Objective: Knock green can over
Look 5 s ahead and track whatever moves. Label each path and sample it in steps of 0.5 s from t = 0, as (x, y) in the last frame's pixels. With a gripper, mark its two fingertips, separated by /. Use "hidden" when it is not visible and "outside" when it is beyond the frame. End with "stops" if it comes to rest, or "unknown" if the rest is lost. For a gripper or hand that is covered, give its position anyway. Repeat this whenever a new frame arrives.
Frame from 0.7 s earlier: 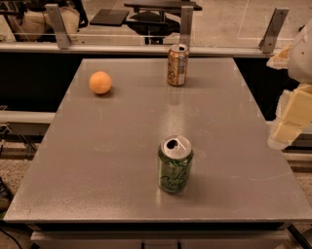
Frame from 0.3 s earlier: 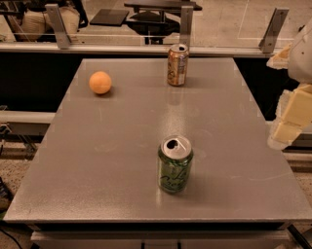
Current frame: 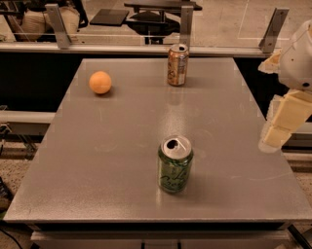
green soda can: (175, 164) (175, 164) (175, 164) (175, 164) (175, 164) (175, 164) (181, 151) (191, 133) (201, 115) (204, 115) (206, 119)
robot gripper: (264, 148)/(259, 69) (243, 155)/(237, 77) (217, 170)/(209, 91) (196, 187)/(184, 106) (187, 197)/(173, 114) (175, 186)/(166, 132) (177, 168)/(171, 128) (186, 147)/(183, 113) (195, 125)/(194, 98) (198, 125)/(194, 99) (200, 131)/(196, 106)

